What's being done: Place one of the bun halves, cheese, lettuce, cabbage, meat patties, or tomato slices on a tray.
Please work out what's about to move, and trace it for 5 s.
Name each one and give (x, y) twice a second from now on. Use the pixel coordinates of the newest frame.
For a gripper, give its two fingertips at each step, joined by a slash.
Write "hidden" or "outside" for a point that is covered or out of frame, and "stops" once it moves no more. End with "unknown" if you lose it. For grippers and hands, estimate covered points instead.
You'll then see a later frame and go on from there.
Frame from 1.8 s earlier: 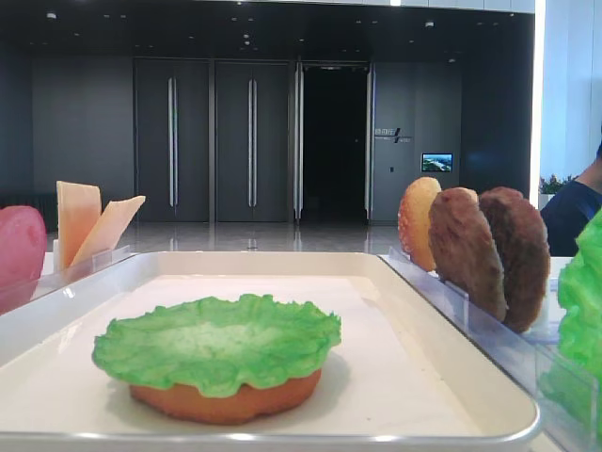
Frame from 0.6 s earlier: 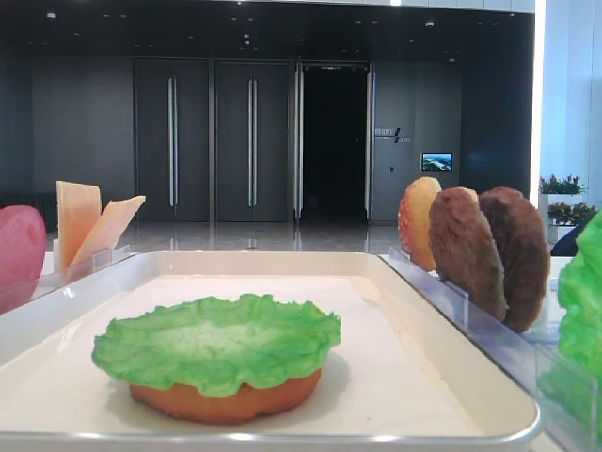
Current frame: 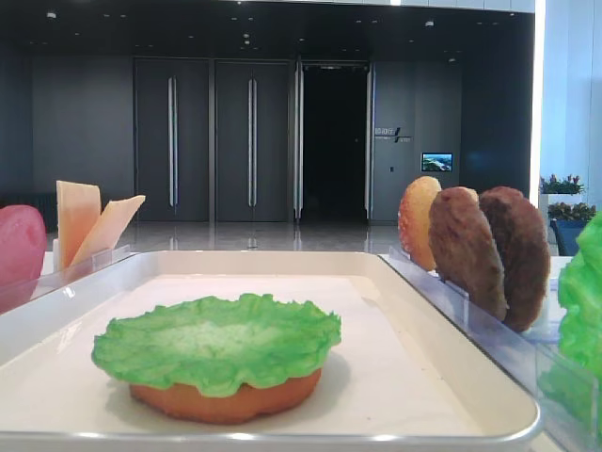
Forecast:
robot's left gripper: outside outside outside outside outside/(40, 126) outside/(83, 172) outside/(83, 212) outside/(78, 233) outside/(66, 259) (15, 255)/(52, 260) (21, 256)/(50, 259)

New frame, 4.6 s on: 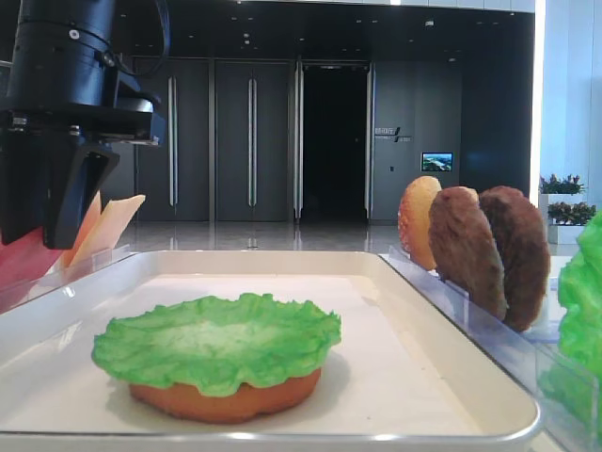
red tomato slice: (21, 266) (23, 265) (25, 263) (30, 248) (19, 212) (31, 180) (77, 154) (162, 154) (220, 176) (237, 211) (250, 244)
robot's left gripper: (16, 256)/(51, 260) (21, 256)/(49, 259) (27, 255)/(41, 257) (28, 241)/(38, 242) (2, 203)/(12, 204) outside/(3, 140) (52, 122)/(62, 119) (123, 121)/(133, 114) (185, 153)/(194, 145) (195, 178)/(204, 169) (217, 207)/(226, 197)

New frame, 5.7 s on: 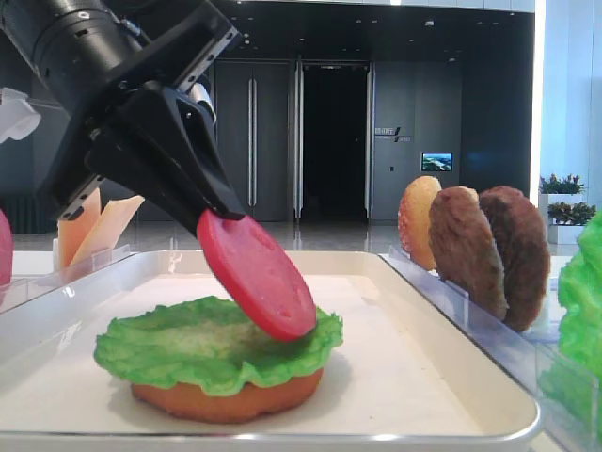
red tomato slice: (256, 274) (253, 293) (233, 326) stops
robot's left gripper: (225, 240)/(234, 230) (224, 252)/(236, 240) (150, 268)/(249, 179) (7, 199)/(110, 152) outside/(44, 108) outside outside outside outside outside outside

